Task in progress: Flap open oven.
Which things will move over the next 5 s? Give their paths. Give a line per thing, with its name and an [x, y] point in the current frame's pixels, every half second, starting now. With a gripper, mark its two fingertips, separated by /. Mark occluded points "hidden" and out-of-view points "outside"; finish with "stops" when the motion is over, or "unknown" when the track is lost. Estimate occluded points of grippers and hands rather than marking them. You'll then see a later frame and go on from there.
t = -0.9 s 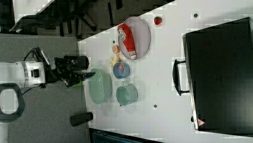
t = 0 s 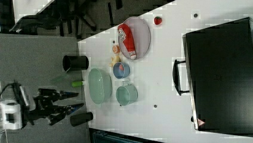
oven door with black handle: [187, 77] [187, 77] [187, 77] [187, 77] [187, 77] [187, 77] [185, 77] [182, 77] [179, 76] stops
robot gripper: [78, 94]/[84, 104] [96, 94]/[99, 100] [122, 90]/[123, 94] [152, 85]/[150, 88] [178, 81]/[173, 83] [185, 82]/[180, 83] [185, 81]/[179, 83] [178, 79]/[174, 80] [171, 77]/[168, 78] [160, 75]/[158, 76] [148, 73]/[146, 74]

